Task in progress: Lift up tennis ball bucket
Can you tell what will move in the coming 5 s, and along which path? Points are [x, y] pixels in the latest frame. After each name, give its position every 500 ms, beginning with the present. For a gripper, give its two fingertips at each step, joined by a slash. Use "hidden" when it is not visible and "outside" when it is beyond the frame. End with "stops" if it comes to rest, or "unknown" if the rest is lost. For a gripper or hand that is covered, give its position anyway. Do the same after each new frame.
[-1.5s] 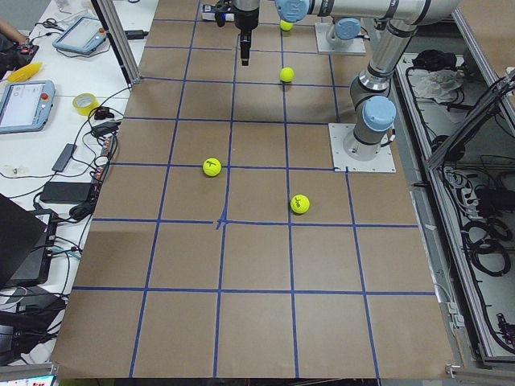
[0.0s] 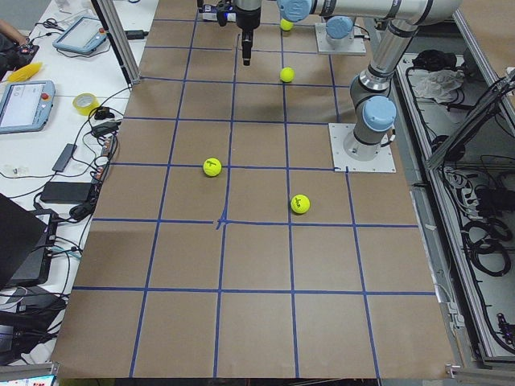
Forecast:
white tennis ball can: [219, 13] [219, 13] [219, 13] [219, 12] [221, 21] [223, 45] [225, 68] [225, 85] [221, 89] stops
robot's left gripper: [247, 66]/[247, 49] [247, 66]/[248, 49] [247, 66]/[248, 49] [247, 66]/[248, 49] [246, 65]/[247, 49] [244, 70]/[244, 53] [244, 81]/[243, 63] [244, 82]/[243, 64] [244, 83]/[243, 64] [240, 84]/[239, 65] [225, 86]/[223, 65]
robot's right gripper: [202, 12]/[202, 3] [203, 17]/[204, 8] [204, 19]/[205, 11] [204, 16]/[204, 8] [208, 37]/[202, 28] [218, 73]/[206, 65] [230, 92]/[214, 88] [233, 102]/[217, 100] [233, 100]/[214, 96] [223, 63]/[204, 57] [226, 15]/[210, 8]

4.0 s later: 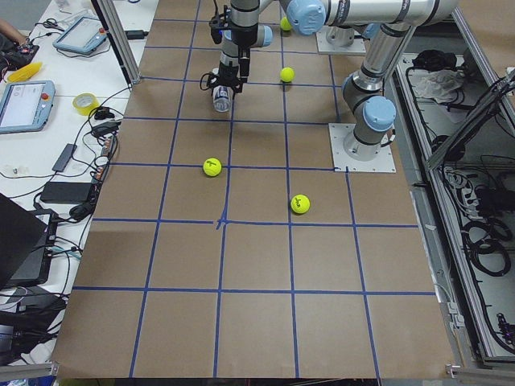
white tennis ball can: [220, 89] [220, 89] [221, 89] [222, 90] [223, 90] [223, 90] [223, 90] [220, 88] [213, 83] [206, 78] [204, 79]
robot's left gripper: [244, 83]/[243, 64] [239, 84]/[238, 64] [224, 87]/[222, 65] [215, 97]/[211, 75] [216, 105]/[212, 84] [222, 106]/[218, 86] [225, 105]/[221, 85] [227, 103]/[223, 85] [217, 89]/[214, 81] [197, 69]/[197, 69] [187, 69]/[187, 68]
robot's right gripper: [233, 99]/[214, 95] [223, 60]/[204, 54] [227, 13]/[211, 6] outside outside outside outside outside stops

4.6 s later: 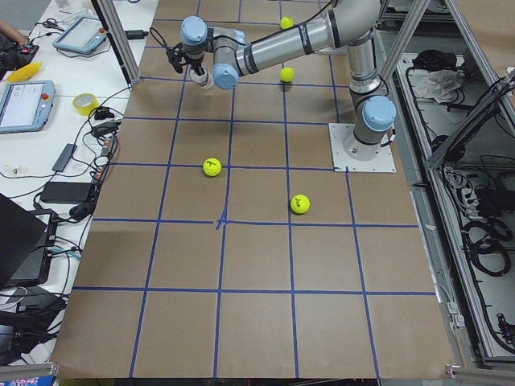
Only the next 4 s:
robot's left gripper: [195, 69]/[195, 68] [188, 70]/[188, 69] [198, 68]/[198, 67] [202, 67]/[202, 66] [203, 68]/[204, 66] [202, 66]/[207, 53] [210, 48]/[213, 33] [219, 65]/[218, 48] [227, 77]/[227, 59]

